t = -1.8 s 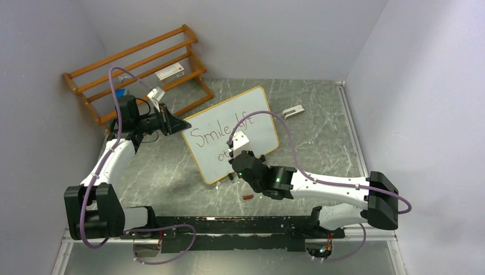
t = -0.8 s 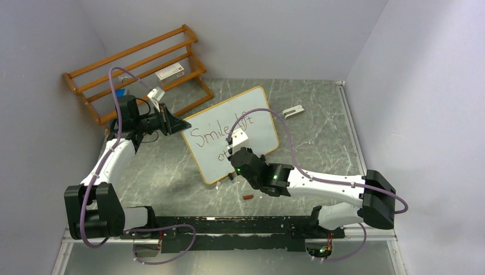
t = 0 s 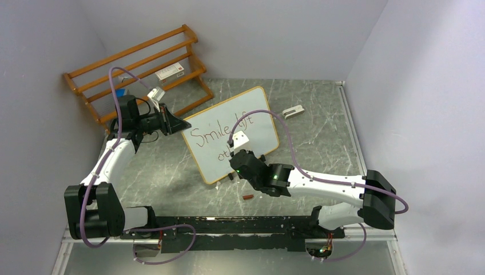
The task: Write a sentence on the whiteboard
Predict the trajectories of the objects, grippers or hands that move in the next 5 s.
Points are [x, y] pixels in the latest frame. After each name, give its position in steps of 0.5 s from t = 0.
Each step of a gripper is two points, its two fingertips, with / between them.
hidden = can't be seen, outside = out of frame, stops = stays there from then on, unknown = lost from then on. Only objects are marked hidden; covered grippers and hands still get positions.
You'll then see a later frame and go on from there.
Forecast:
white marker pen: [233, 157] [233, 158] [235, 158] [236, 157] [236, 157] [235, 157] [237, 155] [238, 155] [240, 156] [242, 156] [245, 154]

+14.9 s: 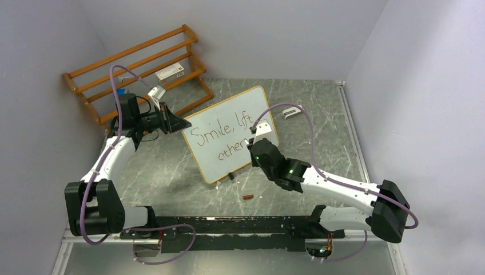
white marker pen: [252, 147] [251, 147] [252, 149] [254, 149] [254, 150] [253, 151] [255, 151] [258, 150] [258, 149] [260, 149] [264, 150]
robot's right gripper: [251, 148]/[253, 147] [251, 150]/[253, 149] [253, 151]/[254, 151] [255, 152]/[257, 152] [255, 154]/[256, 154] [254, 155]/[255, 154] [254, 152]/[256, 151] [260, 152]/[261, 152] [258, 151]/[260, 150] [259, 150]/[260, 150] [266, 149]/[268, 149]

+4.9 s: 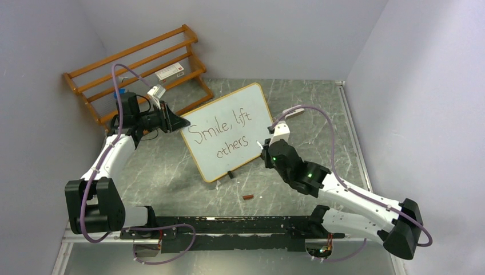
white marker pen: [264, 150] [268, 149] [271, 148] [275, 146] [280, 146] [286, 147] [300, 148] [309, 147] [310, 147] [310, 147] [303, 147]
robot's left gripper: [188, 122]/[190, 123] [184, 124]/[189, 127] [179, 121]/[187, 125] [191, 131]/[200, 138] [221, 158]/[228, 168] [238, 183]/[243, 193] [247, 189]/[250, 198] [245, 193]/[247, 201] [248, 195]/[249, 202] [247, 198]/[247, 199] [242, 190]/[242, 190]
robot's right gripper: [265, 149]/[266, 149] [270, 148]/[271, 148] [272, 148]/[274, 147] [276, 146]/[277, 146] [283, 145]/[284, 144] [287, 146]/[288, 146] [303, 147]/[305, 148] [312, 147]/[313, 147] [312, 147]/[313, 147] [312, 147]/[313, 147] [305, 147]/[306, 147]

